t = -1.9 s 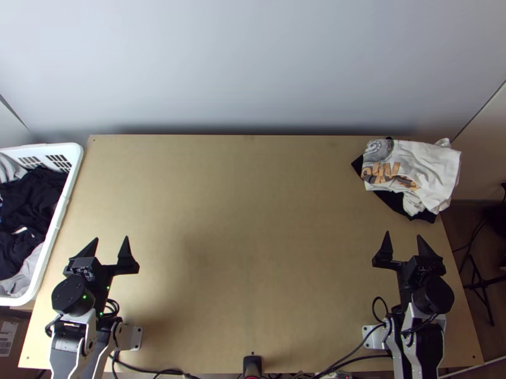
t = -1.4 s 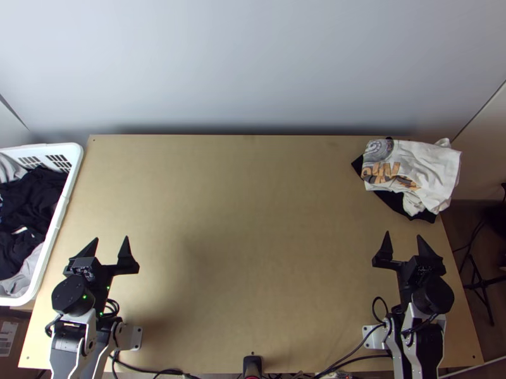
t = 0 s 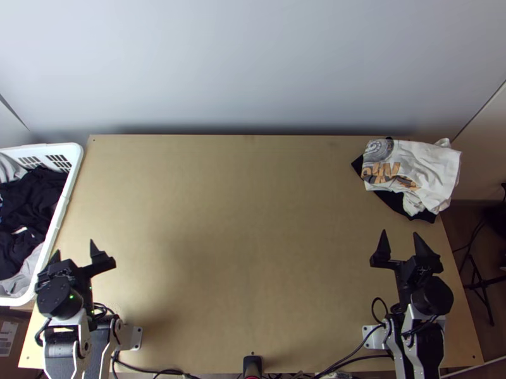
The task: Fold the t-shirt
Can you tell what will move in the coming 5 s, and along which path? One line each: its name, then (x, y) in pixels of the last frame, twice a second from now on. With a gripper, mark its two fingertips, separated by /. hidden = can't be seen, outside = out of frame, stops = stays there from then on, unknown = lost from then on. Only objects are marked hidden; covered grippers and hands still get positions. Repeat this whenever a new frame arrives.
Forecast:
black t-shirt: (25, 217) (25, 217) (25, 217) (25, 217) (25, 217) (26, 216) (26, 216) (27, 215) (25, 200) (24, 186) (28, 150)
robot's left gripper: (60, 250)/(94, 239) (17, 237)/(56, 221) outside/(29, 178) outside/(8, 193) outside/(17, 217) (16, 237)/(37, 221) (31, 237)/(40, 229) (26, 230)/(26, 230) outside outside outside
robot's right gripper: (381, 230)/(414, 232) (394, 218)/(430, 221) (401, 199)/(438, 205) (405, 196)/(445, 200) (402, 202)/(442, 203) (392, 209)/(429, 209) (388, 211)/(423, 211) (385, 213)/(420, 213) (384, 211)/(419, 211) (391, 208)/(427, 207) (394, 212)/(431, 210)

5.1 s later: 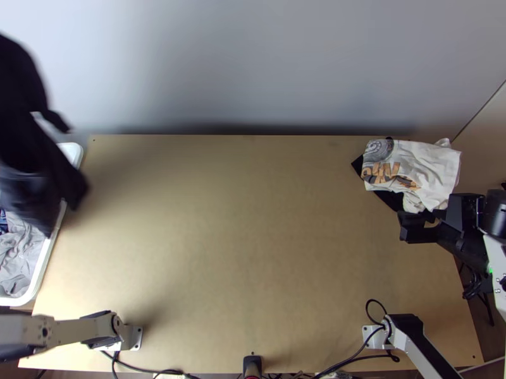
black t-shirt: (28, 142) (193, 166) (236, 188) (261, 197) (263, 198) (257, 198) (250, 197) (246, 194) (245, 192) (245, 189) (251, 190)
robot's left gripper: outside (154, 54)/(154, 54) (277, 116)/(277, 116) (337, 138)/(337, 138) (337, 131)/(337, 131) (315, 129)/(343, 145) (276, 113)/(310, 132) (271, 110)/(304, 129) (264, 104)/(299, 123) (255, 99)/(290, 117) (223, 90)/(257, 104)
robot's right gripper: (394, 212)/(432, 210) (399, 212)/(437, 211) (390, 216)/(427, 214) (381, 225)/(415, 221) (354, 243)/(383, 232) (339, 251)/(365, 236) (310, 256)/(331, 235) (272, 256)/(290, 236) (270, 237)/(278, 229) (283, 222)/(283, 222) (311, 205)/(311, 205)

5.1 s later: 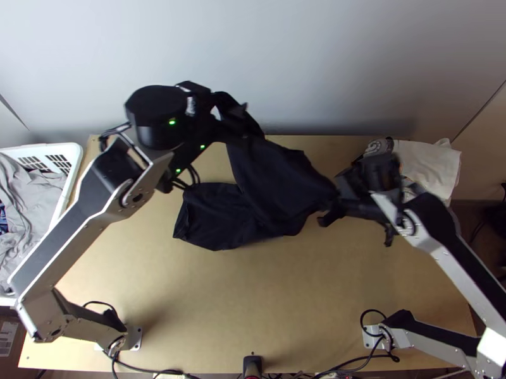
black t-shirt: (253, 191) (270, 174) (263, 156) (237, 154) (239, 171) (254, 191) (264, 206) (262, 199) (262, 196) (263, 203) (263, 208)
robot's left gripper: (221, 92)/(246, 101) (200, 84)/(200, 84) (148, 53)/(148, 53) (62, 40)/(62, 40) (51, 78)/(51, 78) (138, 104)/(138, 104) (182, 120)/(182, 120) (188, 112)/(188, 112) (194, 103)/(194, 103) (191, 114)/(211, 117) (195, 132)/(223, 140)
robot's right gripper: (317, 199)/(317, 198) (351, 164)/(351, 164) (381, 126)/(381, 126) (431, 90)/(431, 90) (432, 100)/(432, 99) (389, 125)/(389, 125) (351, 138)/(351, 138) (337, 135)/(337, 135) (330, 135)/(330, 135) (320, 144)/(320, 144) (315, 144)/(315, 144)

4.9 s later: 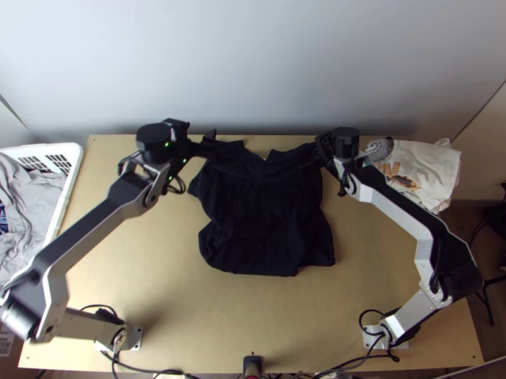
black t-shirt: (263, 208) (263, 208) (263, 208) (263, 208) (263, 208) (263, 208) (262, 205) (261, 197) (264, 188) (258, 186) (251, 196)
robot's left gripper: (189, 123)/(217, 130) (242, 182)/(265, 201) (286, 222)/(303, 247) (318, 244)/(331, 270) (326, 251)/(338, 276) (326, 252)/(332, 265) (328, 247)/(328, 247) (316, 213)/(316, 213) (263, 179)/(264, 179) (192, 155)/(193, 156) (147, 157)/(147, 157)
robot's right gripper: (316, 144)/(316, 144) (315, 143)/(315, 143) (312, 142)/(312, 142) (310, 142)/(310, 142) (309, 142)/(310, 142) (310, 141)/(310, 141) (312, 139)/(312, 139) (326, 127)/(326, 127) (354, 109)/(354, 109) (390, 101)/(390, 101) (405, 128)/(405, 128)

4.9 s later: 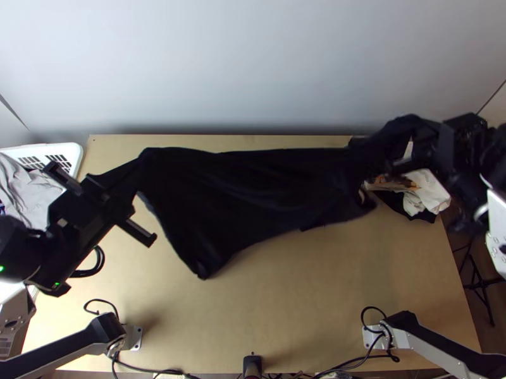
black t-shirt: (253, 193) (245, 208) (244, 212) (242, 217) (242, 221) (248, 222) stops
robot's left gripper: (150, 153)/(151, 153) (135, 163)/(135, 163) (82, 143)/(83, 143) (22, 131)/(22, 131) (64, 166)/(64, 166) (155, 182)/(155, 182) (164, 153)/(164, 153) (175, 144)/(175, 144) (187, 150)/(187, 150) stops
robot's right gripper: (407, 119)/(407, 118) (401, 148)/(401, 148) (442, 132)/(442, 132) (492, 138)/(492, 137) (462, 164)/(462, 164) (372, 157)/(372, 156) (339, 132)/(339, 132) (324, 133)/(324, 133) (315, 144)/(321, 142) (309, 155)/(334, 146) (288, 190)/(308, 176)

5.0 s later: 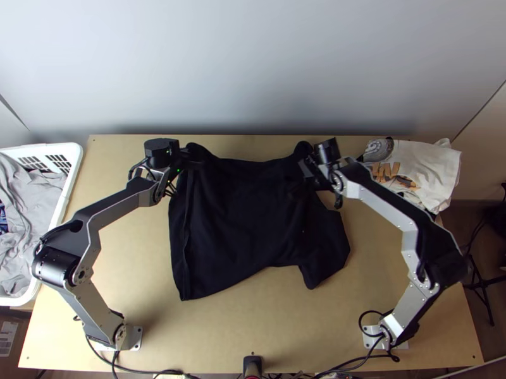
black t-shirt: (250, 220) (250, 220) (249, 212) (249, 200) (249, 199) (250, 202) (253, 209) (253, 208) (247, 194) (250, 182) (261, 194)
robot's left gripper: (189, 148)/(189, 148) (185, 148)/(185, 148) (181, 139)/(181, 139) (175, 127)/(175, 127) (173, 130)/(173, 130) (171, 140)/(171, 141) (171, 158)/(171, 158) (169, 160)/(169, 160) (156, 123)/(156, 123) (133, 117)/(133, 117) (76, 143)/(76, 143)
robot's right gripper: (288, 190)/(308, 176) (289, 176)/(297, 171) (298, 145)/(299, 145) (299, 118)/(299, 118) (296, 118)/(296, 118) (297, 134)/(298, 134) (296, 162)/(297, 162) (299, 167)/(299, 167) (322, 126)/(322, 126) (366, 115)/(366, 115) (441, 136)/(442, 136)

